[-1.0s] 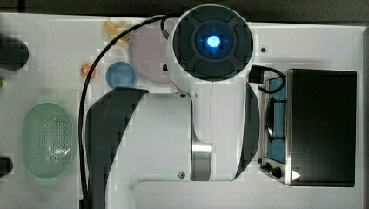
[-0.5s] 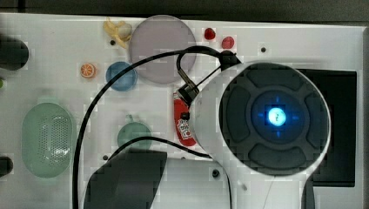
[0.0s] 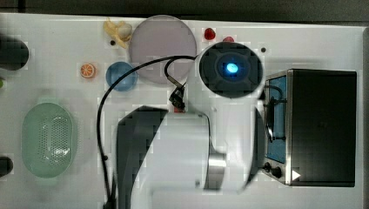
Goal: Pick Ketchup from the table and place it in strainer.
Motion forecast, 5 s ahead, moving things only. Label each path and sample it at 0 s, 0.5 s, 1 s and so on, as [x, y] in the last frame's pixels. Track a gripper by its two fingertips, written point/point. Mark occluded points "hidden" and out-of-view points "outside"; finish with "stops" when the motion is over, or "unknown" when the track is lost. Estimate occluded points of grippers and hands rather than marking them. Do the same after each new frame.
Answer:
red ketchup bottle: [184, 120] [184, 120] hidden [184, 120] [185, 114] [186, 108] [170, 95] [109, 100] [55, 130] [48, 142] [51, 145]
robot gripper: [199, 85]/[233, 97] [185, 96]/[214, 102] [180, 109]/[204, 115] [176, 114]/[195, 118] [175, 113]/[193, 118] [175, 110]/[193, 117] [157, 101]/[177, 111] [94, 108]/[116, 118] [40, 139]/[59, 147] [44, 144]/[63, 154] [74, 138]/[95, 147]

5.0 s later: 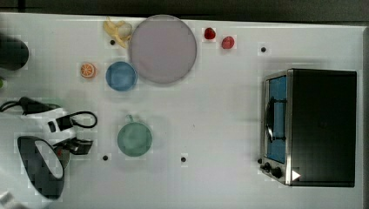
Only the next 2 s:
robot gripper: [69, 139]/[90, 147] [127, 127]/[155, 140] [184, 115]/[221, 132] [198, 110]/[239, 126] [175, 111]/[218, 122]

